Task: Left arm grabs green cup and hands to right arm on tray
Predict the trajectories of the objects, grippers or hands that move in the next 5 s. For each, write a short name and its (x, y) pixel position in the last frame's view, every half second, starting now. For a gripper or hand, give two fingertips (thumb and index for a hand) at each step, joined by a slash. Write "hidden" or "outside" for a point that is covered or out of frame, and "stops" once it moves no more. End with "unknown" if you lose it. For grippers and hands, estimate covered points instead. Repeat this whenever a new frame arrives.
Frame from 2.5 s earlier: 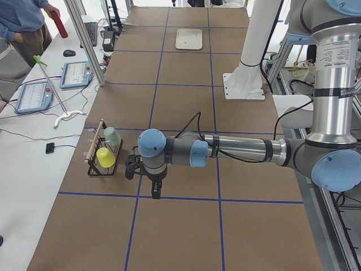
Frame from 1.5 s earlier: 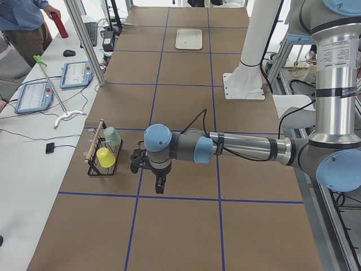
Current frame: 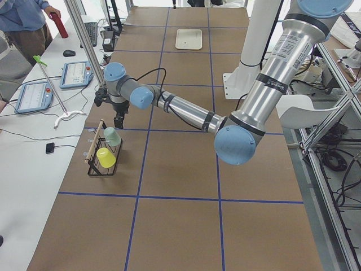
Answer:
pale green cup: (112, 136) (112, 136) (112, 136) (112, 136) (112, 136) (111, 136) (109, 135) (107, 134) (114, 123) (126, 106) (139, 87)
robot's left gripper: (121, 128)/(126, 114) (116, 131)/(121, 118) (114, 136)/(119, 123) (111, 137)/(116, 125) (110, 139)/(115, 127) (110, 138)/(115, 126) (111, 139)/(115, 129) (107, 137)/(111, 129) (110, 131)/(114, 122) (123, 116)/(125, 108) (143, 89)/(141, 80)
robot's right gripper: (174, 8)/(174, 3) (174, 8)/(174, 4) (175, 9)/(174, 5) (175, 10)/(174, 6) (175, 10)/(174, 6) (175, 10)/(174, 6) (175, 10)/(174, 6) (175, 10)/(174, 6) (175, 10)/(174, 6) (173, 10)/(172, 6) (172, 14)/(170, 11)

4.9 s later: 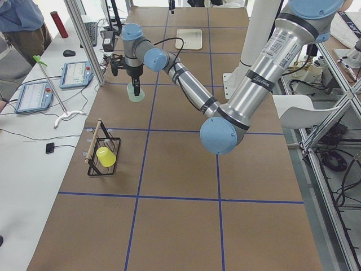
pale green cup: (135, 93) (158, 64) hidden hidden (172, 30) (174, 28) (176, 25) (177, 24) (178, 24) (180, 23) (181, 21)
robot's left gripper: (138, 95)/(136, 86) (162, 66)/(157, 58) (171, 49)/(165, 41) (171, 35)/(163, 27) (175, 36)/(168, 28) (181, 34)/(173, 27) (183, 31)/(175, 25) (183, 31)/(175, 25) (184, 32)/(176, 25) (186, 30)/(177, 24) (187, 27)/(178, 21)
robot's right gripper: (172, 13)/(170, 10) (173, 19)/(168, 17) (172, 24)/(168, 24) (174, 28)/(172, 30) (171, 26)/(171, 31) (172, 23)/(174, 30) (177, 21)/(180, 30) (181, 21)/(184, 31) stops

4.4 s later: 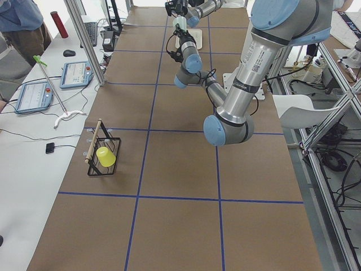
pale green cup: (179, 24) (181, 22) (182, 20) (183, 18) (184, 17) (179, 20) (174, 24) (170, 27) hidden hidden hidden
robot's left gripper: (186, 31)/(177, 25) (186, 28)/(178, 23) (187, 25)/(179, 20) (188, 26)/(179, 20) (191, 29)/(179, 22) (188, 36)/(177, 27) (178, 46)/(170, 34) (170, 57)/(162, 43) (170, 63)/(163, 50) stops
robot's right gripper: (180, 21)/(183, 31) (180, 20)/(183, 31) (184, 21)/(186, 30) (186, 23)/(187, 25) (186, 23)/(186, 24) (179, 21)/(179, 21) (170, 24)/(170, 25) (171, 29)/(171, 29) (178, 30)/(178, 30) (184, 28)/(184, 28) (188, 31)/(188, 31)

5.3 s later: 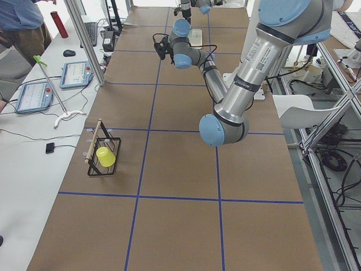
red bottle: (59, 25) (59, 25) (57, 22) (51, 16) (41, 10) (38, 8) (40, 9) (46, 14) (55, 21) (59, 23) (62, 25)
hand on the left: outside outside (24, 27)/(27, 33) (38, 13)/(43, 16) (39, 4)/(44, 8) (38, 3)/(43, 7) (39, 4)/(44, 8) (39, 18)/(43, 22) (38, 37)/(41, 43) (38, 44)/(41, 49) (39, 51)/(42, 55)
hand on the right: (51, 2)/(56, 4) (51, 11)/(59, 12) (49, 15)/(58, 15) (44, 8)/(52, 8) outside outside outside outside (47, 14)/(56, 13) (50, 16)/(60, 14) (54, 19)/(64, 15)
robot's left gripper: (172, 63)/(164, 50) (173, 63)/(166, 50) (171, 66)/(165, 53) (171, 75)/(167, 63) (172, 105)/(173, 93) (162, 146)/(169, 132) (159, 175)/(166, 157) (161, 177)/(167, 159) (161, 175)/(166, 156) (158, 170)/(163, 152) (156, 168)/(162, 150)
robot's right gripper: (189, 31)/(189, 31) (188, 31)/(188, 31) (187, 30)/(188, 28) (181, 21)/(183, 17) (178, 12)/(180, 9) (178, 7)/(179, 3) (177, 6)/(177, 2) (176, 6)/(176, 2) (175, 5)/outside stops

